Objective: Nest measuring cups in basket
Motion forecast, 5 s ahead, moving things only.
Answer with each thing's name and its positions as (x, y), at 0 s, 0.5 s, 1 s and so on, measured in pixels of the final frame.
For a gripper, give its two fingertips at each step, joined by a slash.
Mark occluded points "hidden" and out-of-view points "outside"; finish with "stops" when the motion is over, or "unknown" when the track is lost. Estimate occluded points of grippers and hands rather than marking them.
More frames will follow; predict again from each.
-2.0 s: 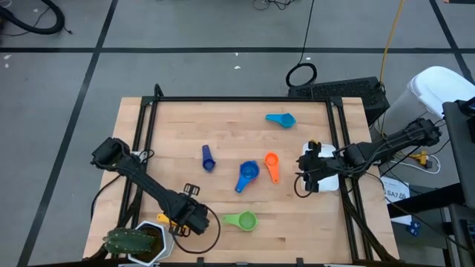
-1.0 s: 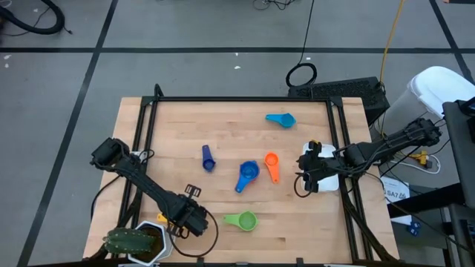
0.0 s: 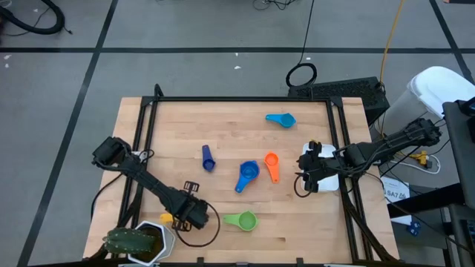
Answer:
yellow measuring cup: (179, 216) (185, 214) (200, 208) (222, 194) (239, 177) (246, 167) stops
robot's left gripper: (190, 205)/(190, 207) (197, 203)/(197, 203) (206, 197)/(206, 197) (228, 183)/(228, 183) (242, 162)/(242, 162) (245, 154)/(245, 154) (248, 157)/(248, 157) (247, 156)/(249, 161) (244, 153)/(247, 161) (220, 152)/(222, 158) (224, 160)/(225, 164)
robot's right gripper: (295, 172)/(296, 162) (295, 172)/(296, 162) (295, 172)/(296, 162) (295, 172)/(296, 161) (294, 175)/(296, 165) (288, 177)/(289, 166) (286, 175)/(286, 165) (287, 174)/(286, 165) (287, 174)/(286, 165) (282, 174)/(282, 173) (277, 181)/(277, 181)

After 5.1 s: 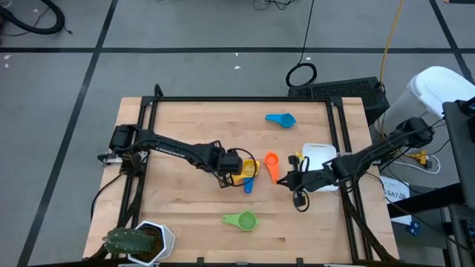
robot's left gripper: (226, 162)/(228, 166) (228, 163)/(229, 167) (227, 163)/(228, 168) (223, 167)/(225, 171) (230, 167)/(231, 171) (231, 167)/(233, 171) (236, 172)/(238, 176) (237, 173)/(238, 176) (231, 163)/(233, 167) (231, 184)/(231, 189) (228, 213)/(227, 218)
robot's right gripper: (276, 182)/(276, 182) (266, 188)/(266, 188) (259, 194)/(259, 194) (258, 195)/(258, 195) (255, 191)/(255, 191) (250, 189)/(250, 189) (247, 188)/(247, 188) (243, 184)/(243, 184) (246, 186)/(246, 186) (263, 188)/(263, 188) (276, 178)/(276, 178)

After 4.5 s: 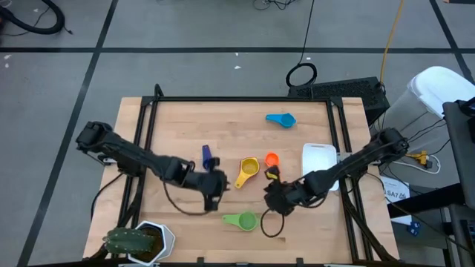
green measuring cup: (243, 220) (243, 220) (243, 220) (243, 220) (243, 220) (243, 220) (242, 220) (241, 217) (242, 206) (244, 189) (246, 172)
robot's left gripper: (231, 184)/(231, 189) (228, 213)/(227, 218) (236, 221)/(234, 226) (242, 222)/(240, 227) (242, 221)/(240, 226) (241, 222)/(238, 226) (242, 224)/(240, 228) (242, 220)/(240, 224) (240, 218)/(240, 219) (242, 205)/(242, 206) (250, 177)/(250, 177)
robot's right gripper: (263, 188)/(263, 188) (276, 178)/(276, 178) (284, 178)/(284, 178) (286, 180)/(286, 180) stops

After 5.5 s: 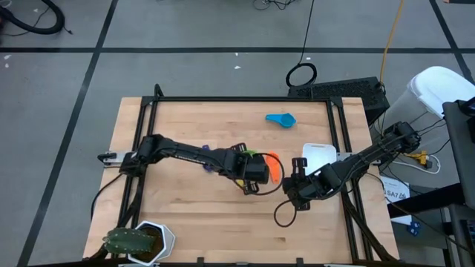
green measuring cup: (246, 163) (246, 165) (247, 167) (247, 168) (246, 169) (247, 169) (247, 171) stops
robot's left gripper: (251, 166)/(252, 167) (251, 169)/(251, 170) (254, 167)/(256, 175) (239, 156)/(241, 164) (231, 149)/(232, 154) (230, 159)/(230, 159) (226, 169)/(226, 169) (230, 171)/(230, 172) (232, 177)/(232, 177) (223, 162)/(224, 163) (231, 160)/(231, 161)
robot's right gripper: (288, 182)/(288, 182) (288, 182)/(288, 182) (288, 182)/(288, 182) (288, 182)/(288, 182) (289, 183)/(289, 183) (290, 185)/(290, 185) (289, 184)/(289, 184) (288, 183)/(288, 183) (288, 182)/(288, 182) (287, 180)/(287, 180) (289, 157)/(289, 157)

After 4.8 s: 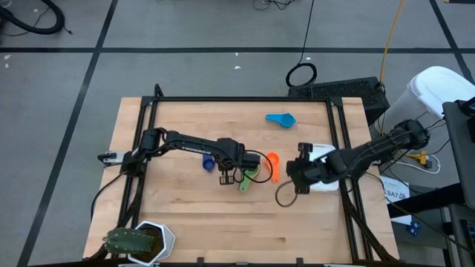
robot's left gripper: (224, 162)/(224, 162) (238, 157)/(238, 158) (236, 166)/(236, 167) (240, 183)/(240, 184) (239, 184)/(239, 185) (239, 184)/(240, 186) (241, 173)/(241, 175) (242, 169)/(242, 171) stops
robot's right gripper: (289, 165)/(289, 165) (286, 149)/(286, 149) (282, 131)/(282, 131) (283, 125)/(283, 125) (283, 124)/(283, 123) (287, 128)/(287, 123) (285, 130)/(285, 125) (288, 124)/(288, 119) (288, 128)/(288, 124) (286, 131)/(286, 127) (286, 129)/(286, 128)

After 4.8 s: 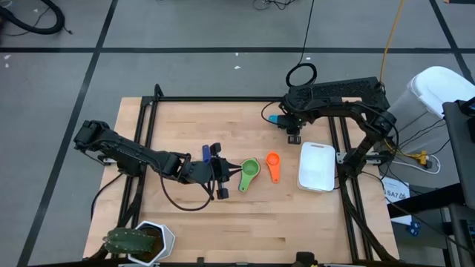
turquoise measuring cup: (285, 120) (275, 129) (264, 143) (255, 162) (251, 175) (249, 175) (246, 170) stops
robot's left gripper: (242, 167)/(242, 169) (242, 167)/(242, 169) (242, 166)/(242, 168) (244, 164)/(244, 166) (248, 175)/(248, 177) (250, 175)/(250, 177) (241, 177)/(240, 179) (241, 178)/(240, 180) stops
robot's right gripper: (286, 131)/(286, 128) (281, 132)/(281, 132) (270, 145)/(270, 145) (265, 169)/(265, 169) (260, 179)/(260, 179) (258, 172)/(258, 172) (256, 170)/(256, 170) (258, 172)/(257, 172) (254, 173)/(254, 173) (254, 173)/(252, 171) (255, 174)/(251, 169)

